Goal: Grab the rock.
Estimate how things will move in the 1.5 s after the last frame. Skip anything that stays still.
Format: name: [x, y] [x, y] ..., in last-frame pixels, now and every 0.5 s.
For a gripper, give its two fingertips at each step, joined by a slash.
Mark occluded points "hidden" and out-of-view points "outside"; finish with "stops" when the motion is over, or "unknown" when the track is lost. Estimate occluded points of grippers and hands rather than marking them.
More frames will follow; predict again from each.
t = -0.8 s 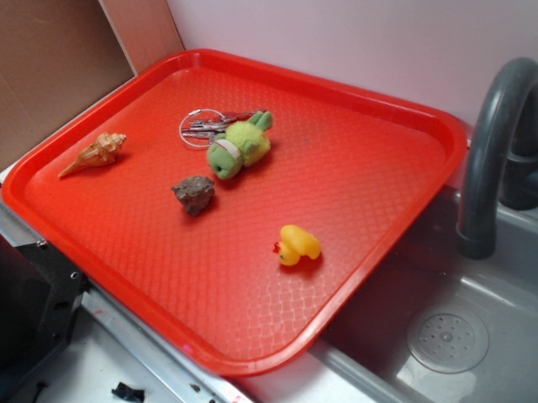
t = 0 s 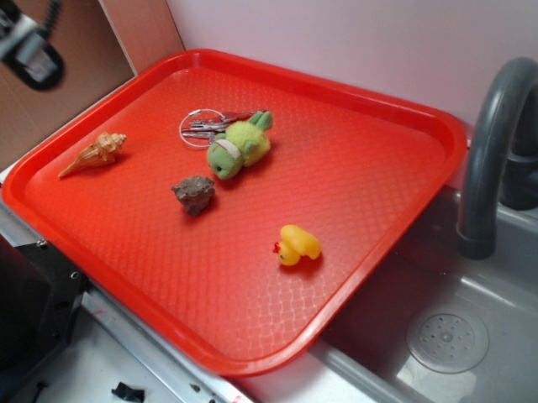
robot's right gripper: [13, 37]/[47, 56] [108, 100]/[149, 122] [157, 145]/[193, 173] [185, 168]/[215, 202]

